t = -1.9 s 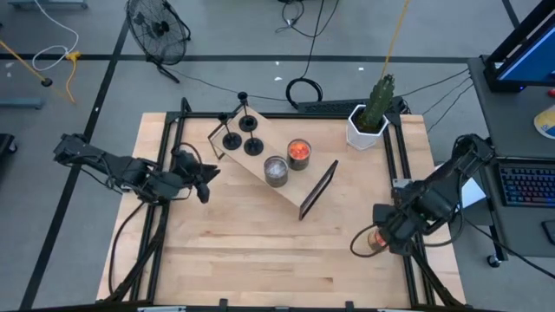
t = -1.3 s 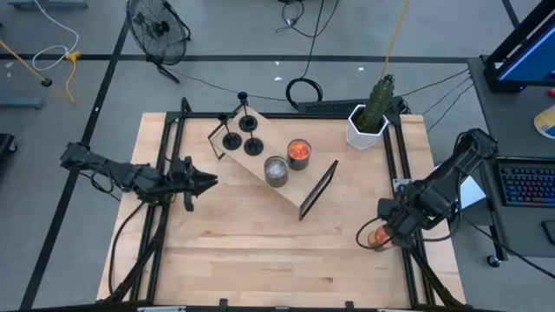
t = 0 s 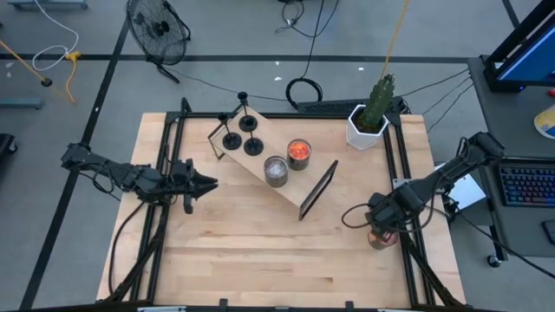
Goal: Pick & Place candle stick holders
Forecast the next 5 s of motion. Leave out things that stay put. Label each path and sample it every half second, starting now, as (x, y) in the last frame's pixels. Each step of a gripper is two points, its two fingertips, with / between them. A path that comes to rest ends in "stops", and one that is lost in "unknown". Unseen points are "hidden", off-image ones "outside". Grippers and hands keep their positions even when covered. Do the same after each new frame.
orange candle in glass jar: (382, 237) (380, 238) (373, 240) (361, 243) (339, 234) (322, 201) (313, 175) (308, 170) (306, 171) stops
robot's right gripper: (388, 224)/(391, 219) (385, 225)/(387, 223) (382, 228)/(382, 228) (372, 233)/(372, 233) (347, 227)/(347, 227) (328, 187)/(328, 187) (321, 160)/(321, 160) (316, 159)/(316, 159) (312, 159)/(312, 159) stops

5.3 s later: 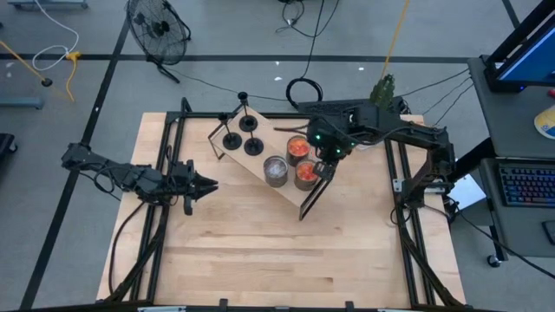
robot's right gripper: (323, 158)/(323, 158) (325, 173)/(325, 173) (325, 176)/(325, 176) (341, 169)/(341, 169) (350, 173)/(350, 173) (361, 175)/(361, 175) (355, 190)/(355, 190) (357, 194)/(357, 194) (359, 193)/(359, 193) (355, 201)/(355, 201) (352, 200)/(352, 200)

